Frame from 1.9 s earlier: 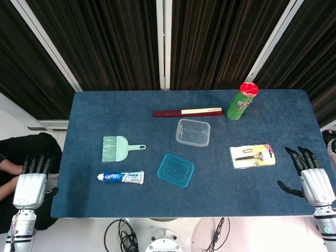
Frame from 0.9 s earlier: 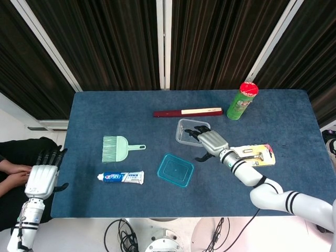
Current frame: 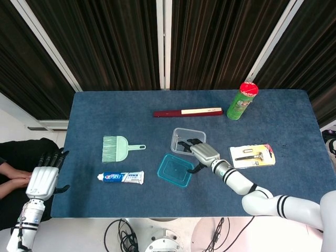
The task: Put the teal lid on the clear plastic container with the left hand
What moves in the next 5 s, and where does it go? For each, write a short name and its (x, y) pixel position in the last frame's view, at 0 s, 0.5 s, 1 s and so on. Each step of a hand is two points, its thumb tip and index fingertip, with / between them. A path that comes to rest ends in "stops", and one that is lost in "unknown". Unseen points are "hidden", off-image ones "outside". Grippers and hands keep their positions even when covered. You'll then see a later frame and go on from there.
teal lid: (176, 170) (176, 170) (176, 170) (176, 170) (176, 170) (176, 170) (176, 170) (176, 171) (175, 166) (174, 160) (186, 146)
left robot hand: (69, 186)/(69, 151) (84, 181)/(90, 149) (127, 191)/(146, 169) (158, 182)/(173, 167) (169, 175)/(182, 160) (171, 170)/(182, 157) (172, 169)/(182, 157) (172, 169)/(182, 158) (170, 164)/(181, 151) (168, 157)/(178, 142) (181, 144)/(192, 131)
right robot hand: (187, 171)/(178, 143) (190, 165)/(181, 136) (232, 163)/(230, 128) (258, 168)/(264, 133) (265, 170)/(274, 135) (267, 172)/(277, 137) (268, 173)/(278, 137) (269, 173)/(279, 138) (268, 173)/(279, 139) (268, 174)/(278, 139) (271, 173)/(282, 138)
human hand on the left: (30, 178)/(41, 180) (36, 179)/(45, 180) (36, 177)/(46, 178) (35, 175)/(45, 175) (33, 173)/(41, 173) stops
human hand on the right: (32, 173)/(38, 177) (39, 168)/(47, 171) (34, 171)/(43, 178) (33, 172)/(43, 182) (29, 173)/(38, 184) (30, 173)/(38, 185) (30, 174)/(37, 185) (31, 172)/(39, 184) (30, 172)/(37, 183) stops

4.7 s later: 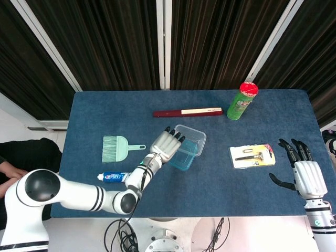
teal lid: (180, 153) (190, 142) stops
left robot hand: (175, 151)/(185, 137) (185, 140)/(196, 127) (186, 139)/(197, 127) (186, 138)/(197, 126) (186, 138)/(197, 126) (186, 138)/(197, 127) (186, 139)/(197, 127) (186, 139)/(196, 127) (185, 140)/(195, 127) (184, 146)/(196, 130) (169, 161)/(187, 139)
right robot hand: (269, 174)/(280, 139) (272, 172)/(284, 138) (272, 171)/(284, 137) (273, 171)/(285, 137) (274, 171)/(286, 137) (274, 171)/(286, 137) (275, 171)/(286, 137) (275, 171)/(286, 137) (275, 172)/(287, 137) (273, 173)/(285, 138) (271, 173)/(282, 139)

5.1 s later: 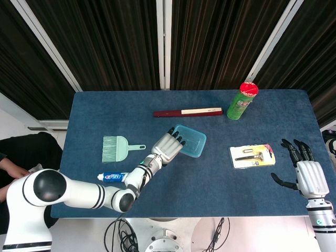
left robot hand: (166, 165)/(185, 141) (162, 166)/(180, 143) (163, 166)/(180, 144) (175, 165)/(192, 144) (185, 166)/(202, 149) (185, 167)/(201, 150) (188, 161)/(204, 142) (191, 157)/(205, 137) (190, 157)/(204, 137) (187, 159)/(204, 137) (148, 141)/(159, 112)
right robot hand: (271, 173)/(282, 139) (270, 173)/(280, 139) (270, 174)/(282, 140) (272, 174)/(284, 140) (275, 175)/(287, 141) (275, 175)/(287, 141) (276, 175)/(288, 141) (276, 175)/(289, 141) (277, 175)/(290, 141) (279, 175)/(292, 141) (284, 177)/(297, 143)

